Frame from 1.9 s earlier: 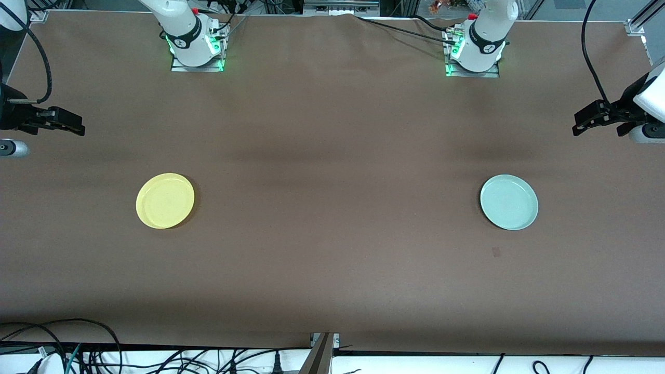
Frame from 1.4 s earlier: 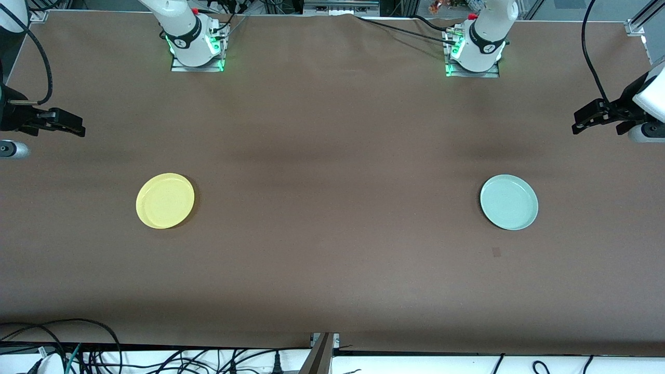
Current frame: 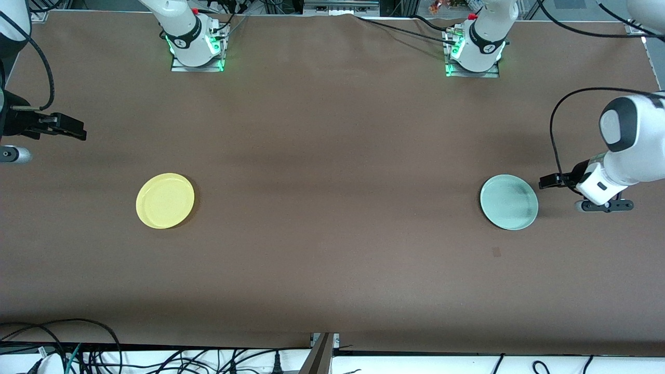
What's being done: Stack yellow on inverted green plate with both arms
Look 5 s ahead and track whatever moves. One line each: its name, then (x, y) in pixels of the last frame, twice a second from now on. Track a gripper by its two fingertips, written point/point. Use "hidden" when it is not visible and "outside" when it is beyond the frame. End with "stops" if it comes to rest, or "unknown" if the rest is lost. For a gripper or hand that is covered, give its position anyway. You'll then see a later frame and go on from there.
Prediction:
pale green plate: (509, 202) (509, 202) (509, 202) (509, 202) (507, 197) (503, 196) (453, 190) (401, 182) (367, 179) (351, 184) (338, 191)
robot's left gripper: (541, 186)/(570, 185) (525, 190)/(550, 189) (524, 192)/(546, 191) (528, 194)/(536, 194) (531, 197)/(532, 197) (534, 195)/(535, 195) (488, 191)/(490, 191) (425, 167)/(426, 167) (384, 161)/(385, 161) (358, 161)/(358, 160) (350, 177)/(351, 176)
robot's right gripper: (40, 135)/(83, 136) (48, 142)/(89, 143) (47, 144)/(87, 145) (56, 162)/(93, 164) (79, 188)/(111, 191) (102, 198)/(131, 201) (113, 196)/(138, 198) (119, 198)/(143, 198) (125, 204)/(147, 203) (128, 204)/(147, 203) (138, 204)/(143, 204)

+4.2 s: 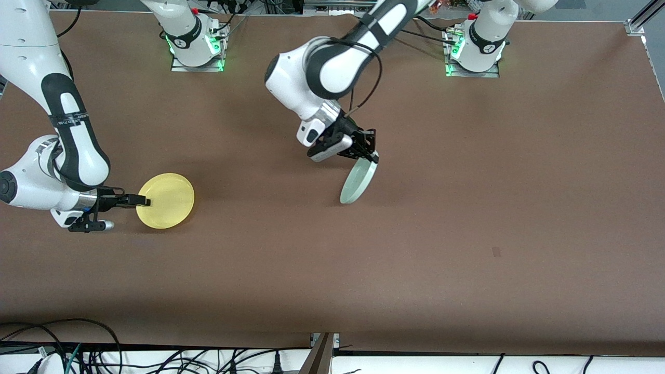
yellow plate: (165, 201) (166, 201) (167, 201) (168, 203) (168, 204) (164, 207) (179, 205) (211, 200) (245, 190) (270, 182) (286, 175)
pale green plate: (359, 180) (346, 187) (335, 192) (326, 186) (312, 176) stops
robot's left gripper: (376, 161)/(377, 160) (352, 170)/(353, 169) (349, 177)/(349, 177) (335, 167)/(336, 167) (306, 147)/(319, 138) (290, 118)/(308, 111) (324, 156)/(351, 156) (360, 169)/(397, 172) (450, 157)/(494, 161) (533, 130)/(575, 130) (560, 115)/(599, 113)
robot's right gripper: (125, 204)/(148, 203) (133, 204)/(146, 203) (139, 204)/(142, 204) (141, 203)/(141, 203) (139, 206)/(139, 206) (126, 210)/(127, 210) (148, 207)/(149, 207) (181, 201)/(181, 201) (214, 196)/(214, 196) (246, 182)/(247, 181) (265, 172)/(266, 171)

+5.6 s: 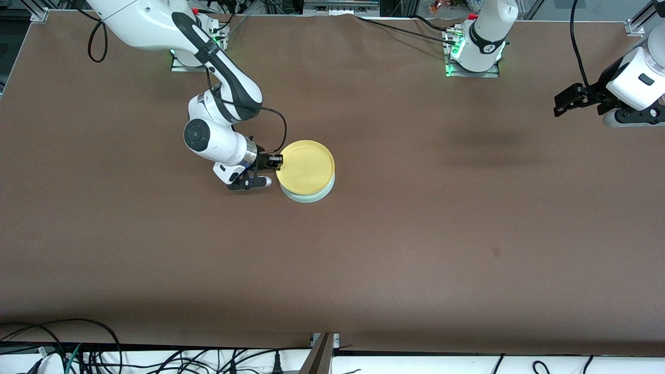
robot's left gripper: (557, 112)/(597, 111) (565, 115)/(605, 112) (573, 119)/(613, 115) (568, 122)/(609, 119) (566, 123)/(606, 121) stops
robot's right gripper: (277, 168)/(277, 168) (278, 169)/(278, 169) (279, 169)/(279, 169) (279, 170)/(280, 170) (274, 172)/(284, 171) (241, 182)/(267, 178) (167, 193)/(200, 188) (104, 176)/(143, 171) (25, 137)/(72, 138) (33, 111)/(79, 112) (41, 115)/(85, 115)

